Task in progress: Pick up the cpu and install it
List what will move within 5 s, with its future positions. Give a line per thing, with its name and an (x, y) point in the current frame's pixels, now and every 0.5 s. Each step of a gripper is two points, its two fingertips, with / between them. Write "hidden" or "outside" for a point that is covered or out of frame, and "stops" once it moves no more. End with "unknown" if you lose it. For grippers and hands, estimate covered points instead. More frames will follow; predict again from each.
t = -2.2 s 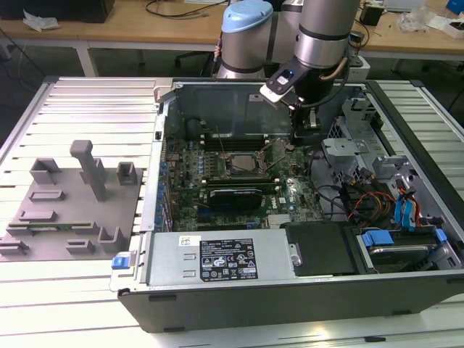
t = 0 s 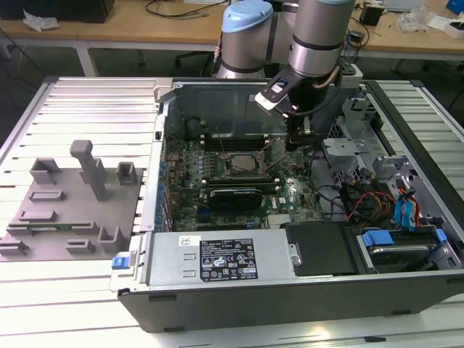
metal CPU socket load plate: (273, 154) (269, 154) (266, 153) (262, 152) (251, 159) (244, 164) stops
gripper: (290, 149)/(290, 149) (288, 149)/(288, 149) (281, 149)/(281, 149) (270, 149)/(270, 149) (265, 150)/(265, 149) (263, 150)/(263, 150) (261, 150)/(261, 150) (258, 152)/(258, 152) (254, 154)/(254, 154) stops

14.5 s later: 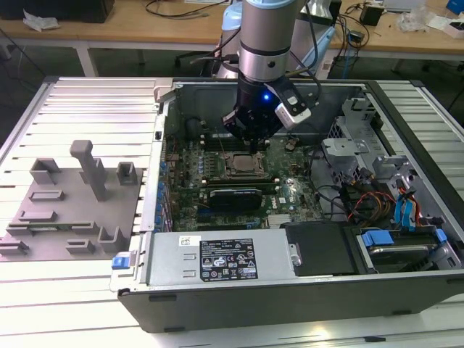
gripper: (252, 152)/(252, 152) (253, 147)/(252, 147) (252, 146)/(252, 147) (246, 147)/(245, 147) (233, 147)/(232, 147) (221, 147)/(221, 147) (214, 147)/(214, 147) (212, 142)/(212, 142) (211, 137)/(211, 137) stops

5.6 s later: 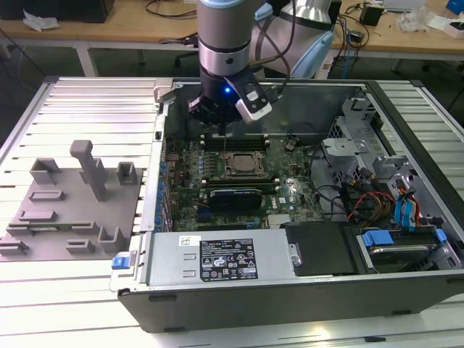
thin metal socket lever: (225, 141) (234, 144) (239, 146) stops
gripper: (221, 134)/(221, 134) (233, 134)/(233, 134) (234, 134)/(234, 134) (235, 137)/(235, 137) (239, 140)/(239, 140) (241, 144)/(241, 144) (242, 144)/(241, 144) (241, 144)/(241, 144) (241, 143)/(241, 143) (243, 144)/(243, 144) (245, 145)/(245, 145)

